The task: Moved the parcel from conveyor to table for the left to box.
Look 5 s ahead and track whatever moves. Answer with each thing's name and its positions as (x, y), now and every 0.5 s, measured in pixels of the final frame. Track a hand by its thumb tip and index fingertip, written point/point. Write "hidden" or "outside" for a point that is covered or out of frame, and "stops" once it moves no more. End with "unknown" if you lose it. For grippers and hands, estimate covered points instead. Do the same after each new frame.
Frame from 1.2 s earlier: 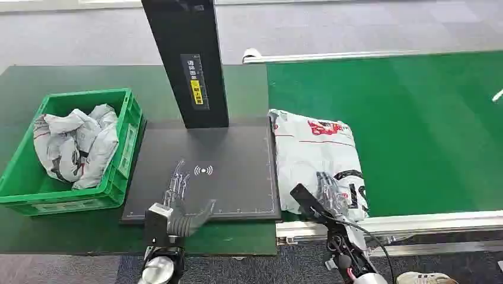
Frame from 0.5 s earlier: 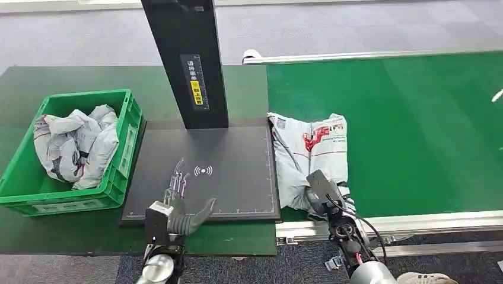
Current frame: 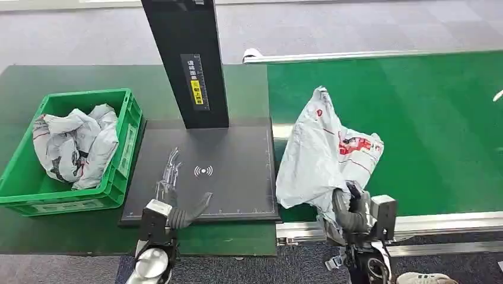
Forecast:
white plastic parcel with red and black print: (325, 158) (307, 120) (285, 113) (259, 127) (223, 142) (229, 157) (229, 157) (229, 157) (232, 155) (228, 150) (202, 113)
left robot hand: (210, 194)/(177, 148) (188, 174)/(147, 131) (163, 160)/(113, 120) (137, 150)/(76, 112) (131, 145)/(70, 106) (154, 149)/(106, 105) (195, 164)/(163, 113) (221, 182)/(207, 133) (224, 184)/(223, 150) (214, 170)/(210, 153) (170, 122)/(158, 109)
right robot hand: (337, 191)/(350, 183) (316, 151)/(326, 137) (287, 141)/(294, 124) (252, 151)/(256, 133) (218, 176)/(221, 130) (221, 173)/(226, 118) (250, 163)/(264, 103) (289, 174)/(316, 116) (305, 189)/(333, 135) (307, 187)/(336, 135) (323, 196)/(357, 147)

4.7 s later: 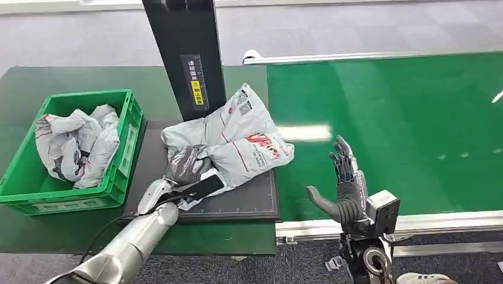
white plastic parcel with red and black print: (225, 148) (187, 90) (127, 87) (67, 84) (44, 91) (65, 107) (68, 113) stops
left robot hand: (209, 162)/(198, 150) (145, 96)/(132, 82) (98, 100)/(82, 89) (52, 104)/(32, 96) (31, 107)/(11, 93) (53, 111)/(25, 79) (72, 119)/(31, 78) (61, 112)/(19, 89) (22, 95)/(2, 95) outside (145, 155)/(100, 111)
right robot hand: (309, 187)/(339, 136) (332, 202)/(369, 155) (336, 205)/(375, 159) (340, 208)/(380, 163) (342, 208)/(383, 163) (342, 206)/(382, 160) (341, 204)/(382, 158) (342, 203)/(383, 157) (344, 203)/(385, 158) (341, 203)/(382, 159) (326, 200)/(361, 154)

